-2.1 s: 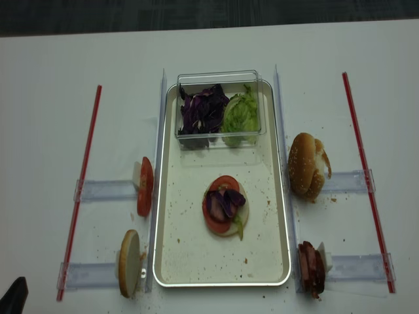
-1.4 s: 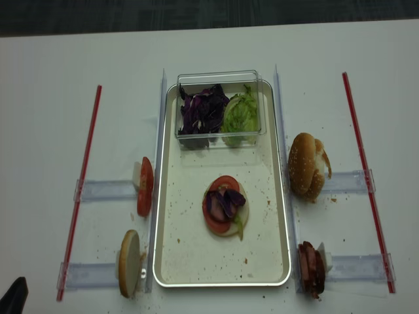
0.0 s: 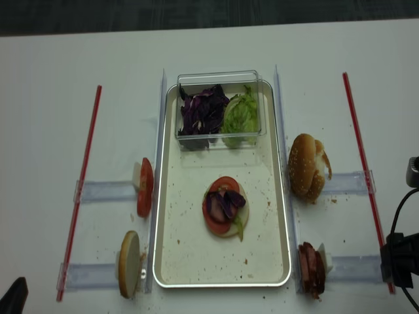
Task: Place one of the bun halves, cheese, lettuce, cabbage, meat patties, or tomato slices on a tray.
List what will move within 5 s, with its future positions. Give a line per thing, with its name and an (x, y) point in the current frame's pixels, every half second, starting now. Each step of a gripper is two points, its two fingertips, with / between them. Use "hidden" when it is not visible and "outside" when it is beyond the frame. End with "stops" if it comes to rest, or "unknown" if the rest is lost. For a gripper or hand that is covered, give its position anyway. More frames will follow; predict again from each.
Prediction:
sesame bun top: (302, 164) (302, 164) (302, 164) (302, 164) (302, 164) (302, 164) (302, 164) (301, 164) (300, 164) (299, 160) (285, 157)
right gripper: (384, 282)/(418, 282) (372, 218)/(418, 220) (354, 148)/(404, 151) (328, 148)/(377, 148) (308, 151)/(355, 149) (296, 158)/(341, 154) (284, 164)/(326, 160) (280, 168)/(315, 164) (288, 168)/(310, 165) (293, 165)/(308, 162) (281, 162)/(295, 159)

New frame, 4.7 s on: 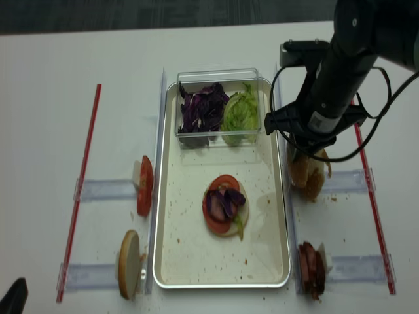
sesame bun top: (298, 157) (275, 157) (226, 149) (222, 162) (221, 176) (219, 189) (217, 202) (218, 205) (218, 207) stops
right gripper: (293, 161)/(308, 158) (271, 162)/(285, 160) (225, 153)/(239, 151) (221, 164)/(236, 163) (219, 177)/(234, 174) (217, 190)/(233, 186) (216, 203)/(231, 197) (215, 202)/(238, 198) (215, 199)/(245, 197) (215, 195)/(252, 194) (221, 176)/(260, 173)

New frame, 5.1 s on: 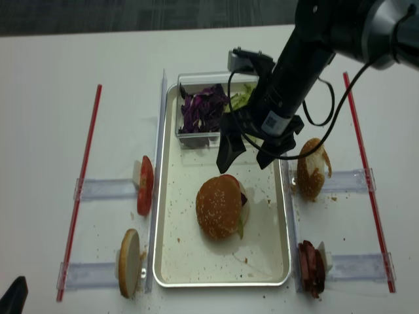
right gripper: (222, 173)/(262, 169) (243, 172)/(286, 163) (252, 166)/(296, 154) (253, 144)/(297, 133) (291, 120)/(338, 115) (332, 106)/(381, 105) (349, 130)/(399, 131) (371, 218)/(418, 219) (386, 262)/(418, 263) (407, 282)/(418, 282) outside

